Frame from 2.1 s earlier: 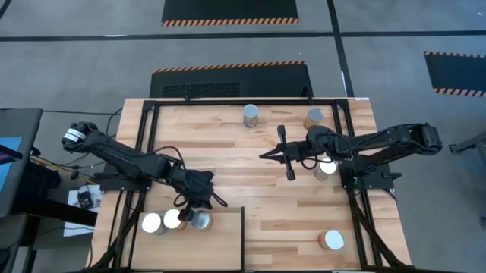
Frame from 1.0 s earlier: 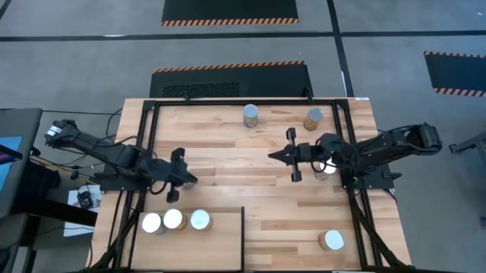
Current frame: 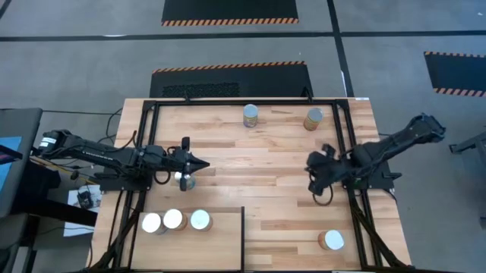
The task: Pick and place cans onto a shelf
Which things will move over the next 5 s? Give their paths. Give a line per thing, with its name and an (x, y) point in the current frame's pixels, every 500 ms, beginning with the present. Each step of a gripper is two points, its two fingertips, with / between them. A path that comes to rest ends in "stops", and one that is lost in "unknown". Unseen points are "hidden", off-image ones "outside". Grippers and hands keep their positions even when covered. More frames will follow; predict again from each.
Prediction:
silver-lidded can with pale label: hidden hidden (312, 172) (280, 183) (248, 194) (227, 203) (225, 211) (222, 217) stops
robot's right gripper: (305, 170)/(305, 170) (324, 174)/(329, 168) (321, 170)/(323, 167) (294, 175)/(294, 175) (252, 189)/(252, 189) (234, 222)/(234, 222) (228, 223)/(228, 223) (229, 223)/(229, 223) (229, 223)/(228, 222) (229, 225)/(227, 221) (236, 220)/(236, 220)

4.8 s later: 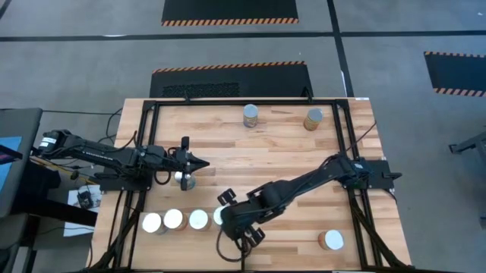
can with yellow-orange label: (313, 119) (313, 119) (313, 119) (313, 119) hidden hidden hidden hidden (239, 162) (223, 174) (220, 177)
robot's left gripper: (210, 164)/(210, 164) (209, 166)/(209, 166) (209, 166)/(209, 166) (199, 168)/(199, 168) (197, 171)/(197, 171) stops
robot's right gripper: (230, 226)/(228, 223) (245, 212)/(245, 212) (255, 187)/(254, 187) (266, 146)/(266, 146) (296, 129)/(297, 127) (310, 123)/(316, 117) (312, 121)/(314, 119) (284, 133)/(285, 133) (237, 171)/(237, 170) (221, 176)/(220, 176) (217, 183)/(216, 177)

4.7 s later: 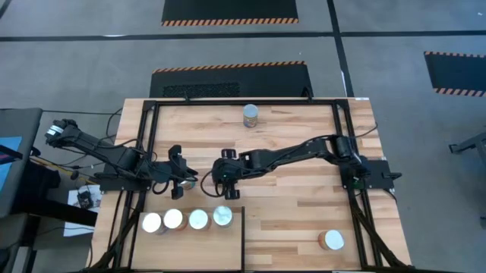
can with yellow-orange label: (220, 177) (220, 177) (220, 177) (221, 176) (221, 176) (219, 175) (203, 201) (196, 253) (200, 256) (200, 249) (199, 245)
robot's left gripper: (198, 174)/(198, 174) (203, 178)/(203, 178) (218, 183)/(218, 183) (221, 179)/(221, 183) (221, 179)/(220, 181) (219, 180)/(219, 180) (199, 205)/(199, 205) (192, 262)/(192, 262) (198, 266)/(198, 266) (199, 258)/(199, 258) (199, 254)/(199, 254)
robot's right gripper: (219, 178)/(219, 176) (220, 185)/(219, 180) (241, 177)/(241, 177) (253, 165)/(253, 165) (253, 166)/(253, 166) (253, 167)/(253, 167) (253, 168)/(253, 168) (253, 172)/(253, 171) (256, 181)/(256, 180) (259, 186)/(259, 186) (259, 186)/(259, 186)

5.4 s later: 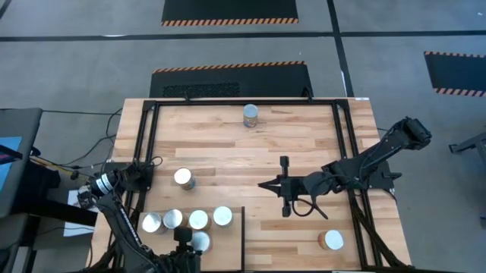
can with blue and yellow label: (250, 116) (250, 116) (250, 116) (250, 116) (250, 116) (250, 116) (250, 116) (250, 116) (248, 123) (240, 157) (233, 191)
robot's left gripper: (201, 252)/(201, 253) (199, 249)/(199, 250) (201, 255)/(201, 257) (212, 264)/(212, 264) (222, 258)/(222, 258) (221, 197)/(221, 197) (213, 166)/(213, 166) (213, 165)/(213, 165) (213, 166)/(213, 166) (213, 158)/(213, 158) (213, 158)/(213, 158)
robot's right gripper: (259, 186)/(259, 186) (259, 186)/(259, 186) (262, 197)/(262, 197) (265, 205)/(265, 205) (276, 202)/(276, 202) (261, 158)/(261, 158) (258, 121)/(260, 116) (253, 121)/(253, 112) (252, 117)/(252, 117) (258, 132)/(258, 131) (251, 183)/(251, 183)

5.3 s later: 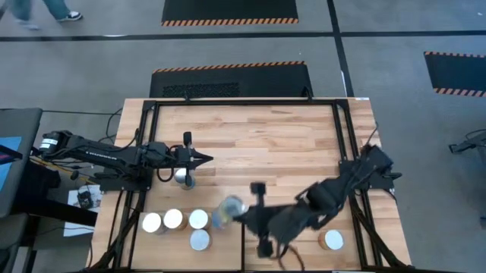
can with blue and yellow label: (228, 212) (225, 222) (223, 233) (221, 241) stops
robot's left gripper: (213, 158)/(213, 158) (213, 158)/(213, 158) (213, 158)/(213, 158) (213, 158)/(213, 158) (213, 159)/(213, 159) (213, 158)/(213, 158) (213, 158)/(213, 158) (213, 170)/(213, 170) stops
robot's right gripper: (234, 219)/(234, 219) (223, 239)/(223, 239) (223, 248)/(223, 248) (224, 250)/(224, 250) (223, 249)/(223, 248) (222, 249)/(222, 249) (224, 254)/(222, 247) (238, 239)/(238, 239) (248, 223)/(248, 223) (280, 220)/(280, 219) (312, 241)/(314, 236)

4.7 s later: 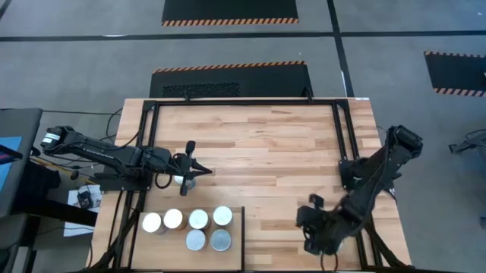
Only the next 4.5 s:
can with red-orange label: (330, 240) hidden hidden hidden hidden (242, 175) (236, 177) (230, 178) stops
robot's left gripper: (212, 172)/(212, 172) (212, 173)/(212, 173) (212, 173)/(212, 173) (212, 173)/(211, 173) (212, 173)/(212, 173) (212, 170)/(212, 170) (213, 170)/(213, 170) (214, 171)/(214, 171) (214, 172)/(214, 172) (222, 176)/(222, 176)
robot's right gripper: (294, 226)/(294, 225) (327, 247)/(332, 239) (331, 246)/(334, 241) (321, 228)/(321, 227) (280, 193)/(280, 193) (249, 180)/(249, 180) (237, 181)/(237, 181) (234, 184)/(233, 182) (234, 184)/(233, 182) (246, 168)/(246, 167)

